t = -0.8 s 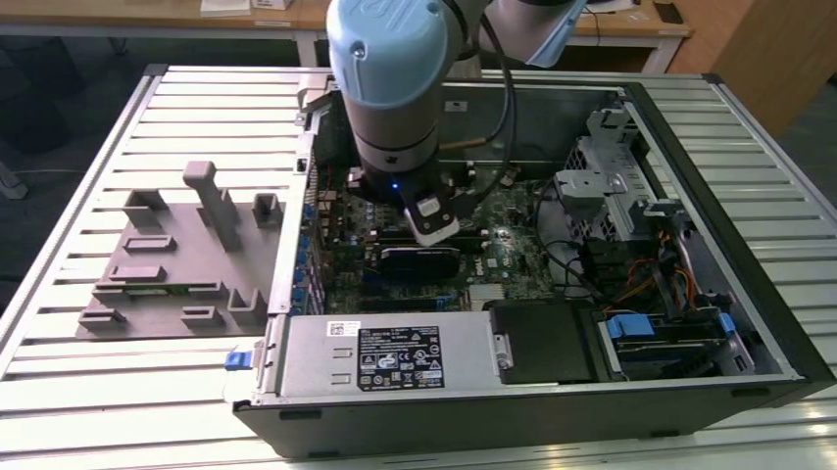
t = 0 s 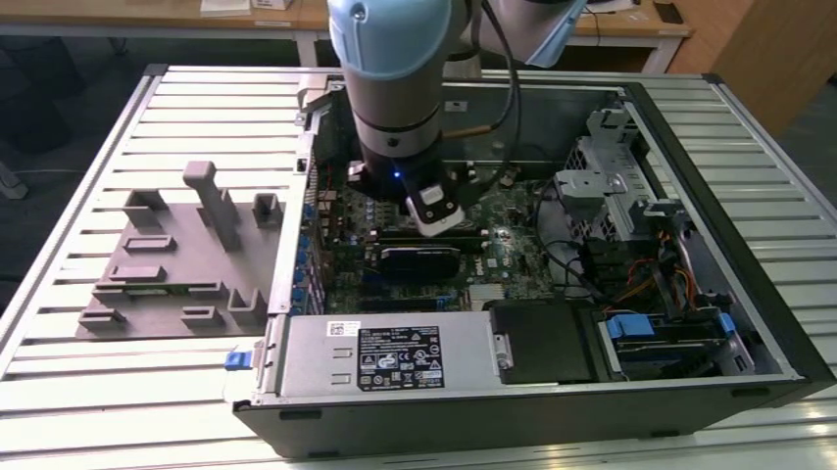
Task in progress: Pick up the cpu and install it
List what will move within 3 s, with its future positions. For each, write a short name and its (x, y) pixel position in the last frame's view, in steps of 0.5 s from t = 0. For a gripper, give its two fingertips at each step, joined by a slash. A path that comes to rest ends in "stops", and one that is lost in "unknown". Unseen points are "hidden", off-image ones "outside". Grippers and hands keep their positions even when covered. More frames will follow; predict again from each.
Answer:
gripper: (406, 208)/(406, 208) (411, 211)/(410, 211) (414, 206)/(413, 206) (417, 203)/(417, 203) (422, 203)/(422, 203) (427, 201)/(427, 201) (434, 200)/(433, 200)

